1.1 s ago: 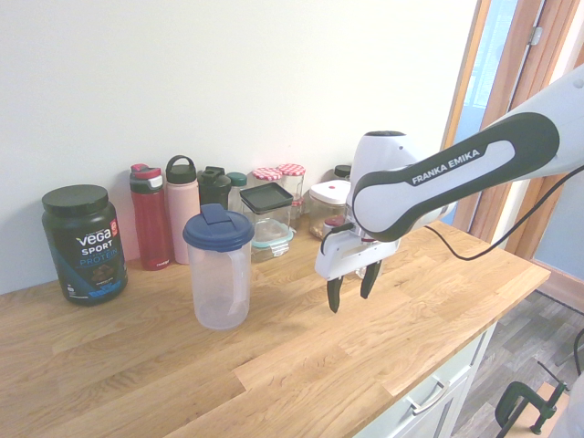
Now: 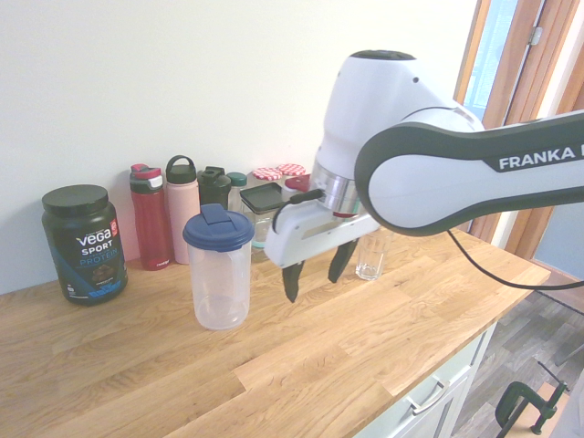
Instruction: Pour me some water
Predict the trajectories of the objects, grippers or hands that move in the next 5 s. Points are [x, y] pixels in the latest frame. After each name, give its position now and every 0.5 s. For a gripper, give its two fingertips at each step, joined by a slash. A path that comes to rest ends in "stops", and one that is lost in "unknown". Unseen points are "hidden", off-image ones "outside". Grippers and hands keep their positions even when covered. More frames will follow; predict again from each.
clear pitcher with blue lid: [220, 267] [220, 267] [220, 267] [220, 267] [219, 267] [219, 263] [266, 257] [368, 253] [433, 244] [435, 233] [437, 221]
robot gripper: [293, 303]/[332, 282] [234, 292]/[278, 275] [215, 286]/[257, 273] [217, 284]/[249, 275] [223, 284]/[245, 276] [229, 282]/[247, 270] [286, 274]/[302, 262] [397, 263]/[405, 254] [465, 246]/[467, 239] [463, 228]/[463, 221] [461, 210]/[459, 204]

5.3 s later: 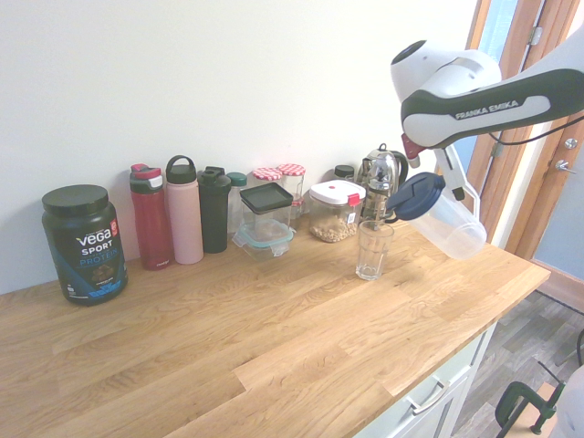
clear pitcher with blue lid: [438, 215] [443, 221] [449, 226] [447, 237] [386, 253] [281, 265] [249, 273] [245, 270] [245, 272] [244, 276] [244, 277]
robot gripper: [460, 201]/[457, 195] [468, 206]/[465, 200] [477, 211]/[473, 206] [479, 223]/[475, 217] [418, 248]/[419, 240] [304, 276]/[317, 265] [262, 293]/[282, 280] [256, 290]/[276, 277] [255, 289]/[275, 277] [255, 292]/[276, 279] [271, 301]/[295, 289]

